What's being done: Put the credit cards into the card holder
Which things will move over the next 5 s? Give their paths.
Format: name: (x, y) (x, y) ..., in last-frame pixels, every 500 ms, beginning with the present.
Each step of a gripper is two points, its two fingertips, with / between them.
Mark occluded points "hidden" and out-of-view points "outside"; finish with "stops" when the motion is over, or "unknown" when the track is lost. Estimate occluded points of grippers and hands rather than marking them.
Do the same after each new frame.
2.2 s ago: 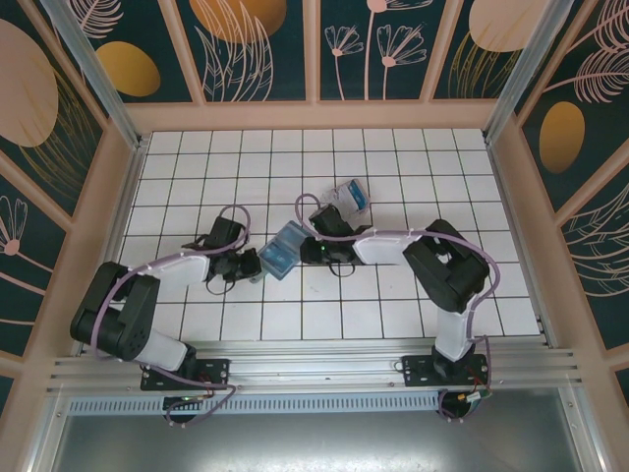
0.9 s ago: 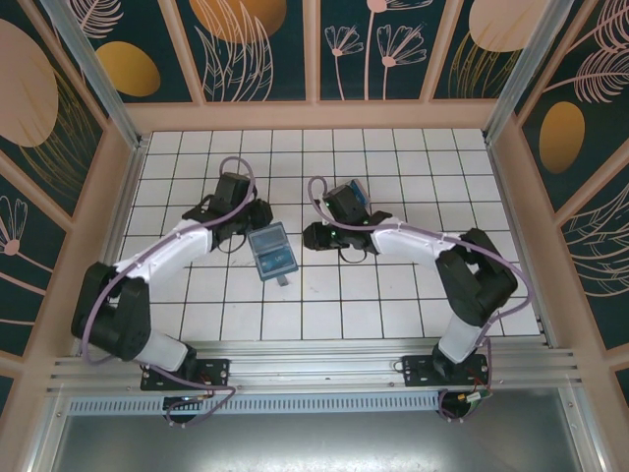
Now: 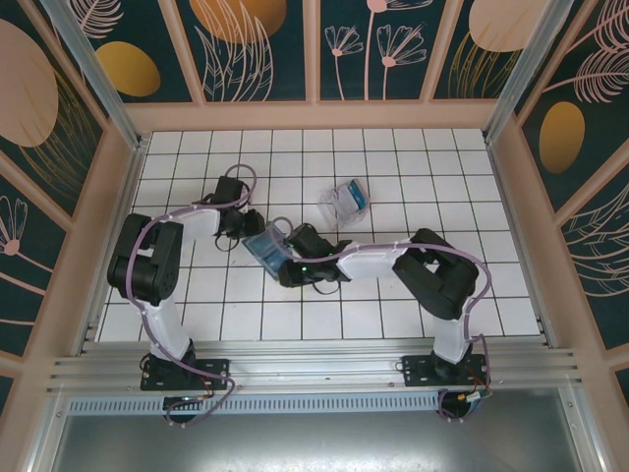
robot's left gripper: (254, 229)/(261, 227) (248, 256)/(255, 253) (259, 195)/(271, 190) (306, 185)/(317, 183) (320, 190)/(330, 188) (320, 195)/(329, 193) stops
robot's right gripper: (282, 278)/(290, 277) (310, 259)/(318, 259) (355, 195)/(373, 198) (359, 197)/(378, 199) (357, 198)/(375, 199) (359, 197)/(376, 198) (360, 197)/(375, 197) (362, 193)/(374, 194) (362, 193)/(372, 193) (359, 194)/(370, 194) (359, 193)/(367, 193)

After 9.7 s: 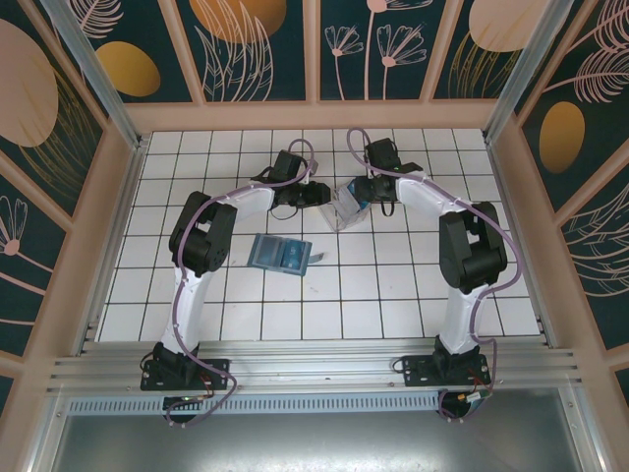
blue credit card: (358, 194) (359, 192) (360, 187) (351, 194) (322, 224) (295, 249) (289, 252) (282, 250) (275, 251) (273, 254) (272, 256)
robot's left gripper: (320, 200)/(329, 198) (320, 200)/(329, 198) (320, 200)/(329, 198) (313, 211)/(323, 208) (301, 201)/(317, 196) (253, 229)/(268, 224) (242, 250)/(253, 246) (246, 251)/(251, 250) (248, 254)/(251, 253) stops
robot's right gripper: (362, 192)/(377, 191) (365, 191)/(369, 190) (364, 186)/(365, 186) (364, 187)/(364, 187) (324, 224)/(324, 224) (296, 251)/(296, 251) (294, 253)/(295, 254) (288, 250)/(288, 251) (275, 251)/(275, 252) (274, 250)/(283, 253) (286, 243)/(288, 244)

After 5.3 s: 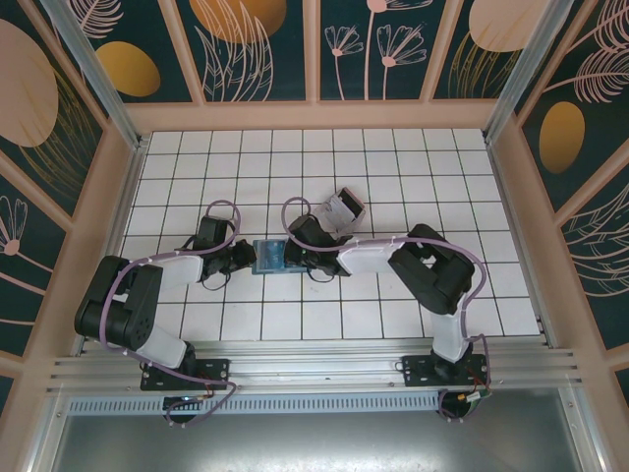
robot's left gripper: (251, 257)/(254, 255) (251, 257)/(255, 256) (251, 257)/(255, 255) (251, 257)/(255, 255) (251, 257)/(255, 255) (252, 257)/(256, 255) (274, 260)/(278, 259) (253, 256)/(260, 253) (246, 245)/(252, 242) (262, 227)/(268, 225) (281, 238)/(284, 237)
robot's right gripper: (289, 251)/(291, 251) (278, 250)/(281, 250) (292, 240)/(301, 241) (321, 244)/(333, 246) (318, 248)/(327, 249) (315, 246)/(317, 246) (281, 235)/(283, 236) (282, 243)/(284, 244) (262, 254)/(275, 254) (308, 230)/(317, 232) (300, 257)/(304, 257)

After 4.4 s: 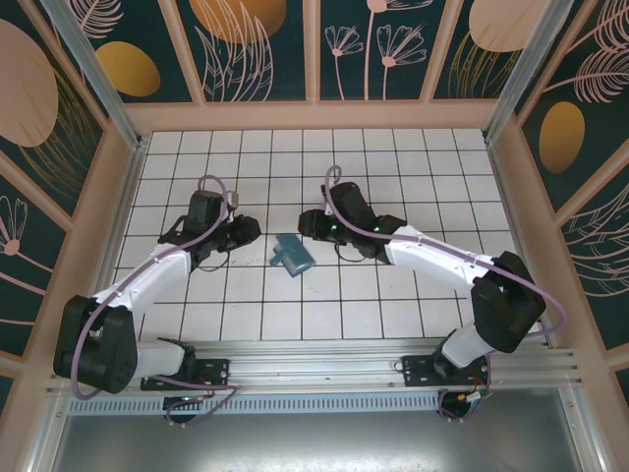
teal card holder wallet: (293, 256) (293, 256) (293, 256) (292, 256) (309, 245) hidden hidden (305, 270) stops
robot's left gripper: (254, 231)/(259, 229) (280, 233)/(283, 232) (281, 258)/(282, 257) (281, 258)/(282, 258) (268, 256)/(276, 254) (252, 236)/(260, 232) (253, 253)/(261, 249) (274, 258)/(281, 257) (290, 264)/(297, 263) stops
robot's right gripper: (300, 224)/(311, 226) (301, 256)/(306, 257) (298, 255)/(306, 255) (295, 259)/(307, 261) (307, 250)/(311, 250) (333, 264)/(337, 263) (291, 276)/(308, 269) (342, 264)/(353, 265) (335, 260)/(342, 261) (334, 259)/(335, 260) (313, 257)/(314, 257)

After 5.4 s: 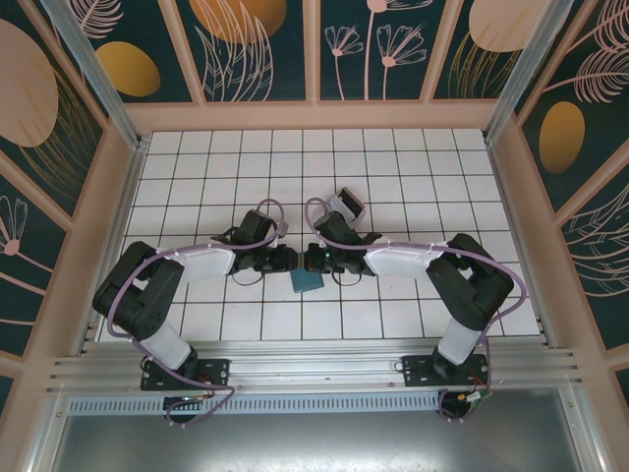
robot's left gripper: (291, 264)/(298, 263) (291, 264)/(298, 263) (291, 263)/(298, 262) (291, 263)/(298, 262) (291, 263)/(298, 262) (290, 263)/(297, 262) (291, 264)/(297, 263) (285, 260)/(294, 259) (227, 213)/(254, 204) (166, 218)/(198, 198) (141, 240)/(173, 220)
robot's right gripper: (307, 263)/(307, 263) (309, 265)/(309, 265) (306, 263)/(307, 263) (307, 265)/(308, 265) (307, 266)/(307, 266) (305, 267)/(306, 267) (306, 270)/(306, 270) (304, 268)/(309, 269) (337, 211)/(360, 213) (437, 206)/(469, 221) (451, 217)/(484, 234)

